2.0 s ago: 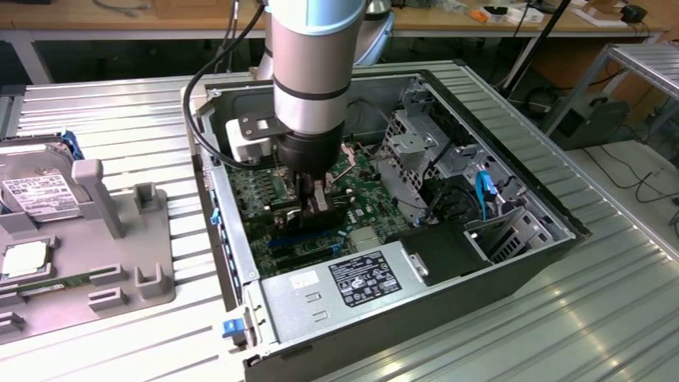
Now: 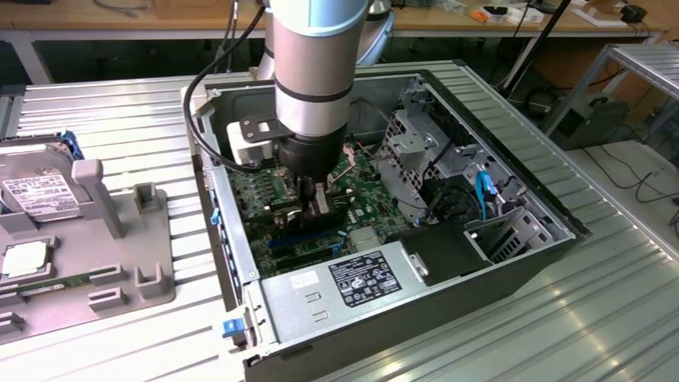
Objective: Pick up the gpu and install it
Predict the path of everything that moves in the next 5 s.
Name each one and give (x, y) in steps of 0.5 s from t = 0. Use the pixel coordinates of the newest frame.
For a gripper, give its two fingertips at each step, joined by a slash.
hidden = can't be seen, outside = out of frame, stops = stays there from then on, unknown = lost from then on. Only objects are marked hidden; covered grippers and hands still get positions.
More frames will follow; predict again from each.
gripper: (305, 214)/(308, 223) (305, 214)/(308, 224) (305, 215)/(308, 224) (305, 216)/(308, 226) (303, 218)/(306, 227) (302, 219)/(305, 228) (302, 219)/(305, 228) (300, 213)/(307, 232) (300, 201)/(307, 222) (299, 207)/(300, 210) (299, 208)/(299, 209)

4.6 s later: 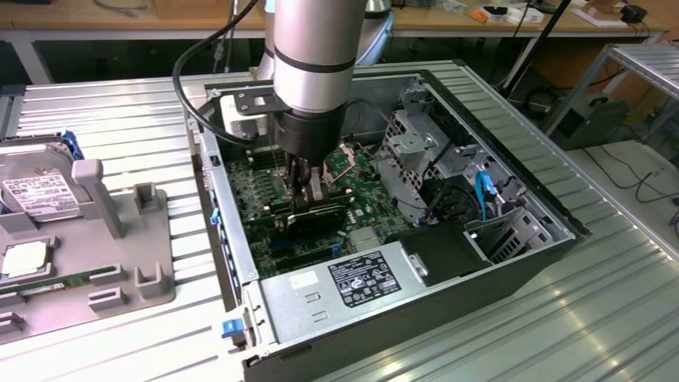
gripper: (299, 208)/(299, 209) (299, 208)/(299, 209) (299, 208)/(299, 209) (299, 208)/(299, 209) (282, 213)/(282, 213) (259, 218)/(259, 218) (245, 220)/(245, 220) (254, 218)/(254, 218) (258, 215)/(258, 215) (255, 208)/(255, 209) (253, 208)/(253, 209)

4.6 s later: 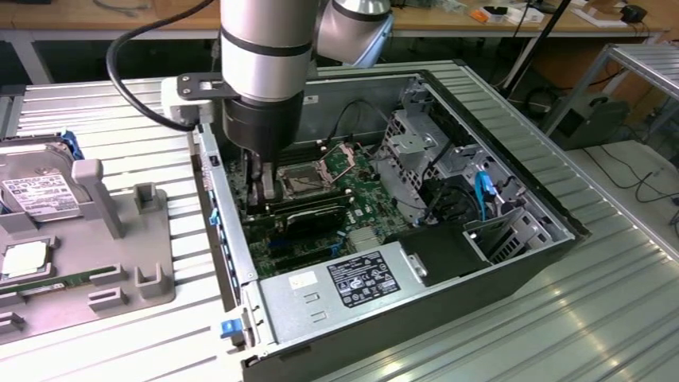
gripper: (255, 208)/(255, 209) (252, 208)/(252, 208) (248, 203)/(249, 204) (242, 205)/(242, 205) (242, 206)/(242, 207) (241, 208)/(241, 208) (241, 210)/(241, 211) (239, 211)/(239, 212) (235, 212)/(235, 212) (241, 210)/(241, 210) (249, 208)/(249, 209)

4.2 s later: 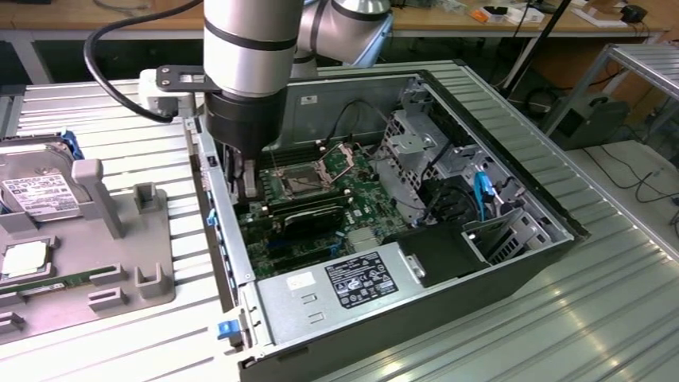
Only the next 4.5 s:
gripper: (235, 212)/(235, 212) (247, 209)/(248, 209) (249, 209)/(249, 209) (243, 210)/(244, 211) (239, 211)/(239, 212) (240, 211)/(240, 211) (246, 210)/(246, 210) (258, 207)/(258, 207) (272, 203)/(272, 203) (276, 201)/(276, 201)

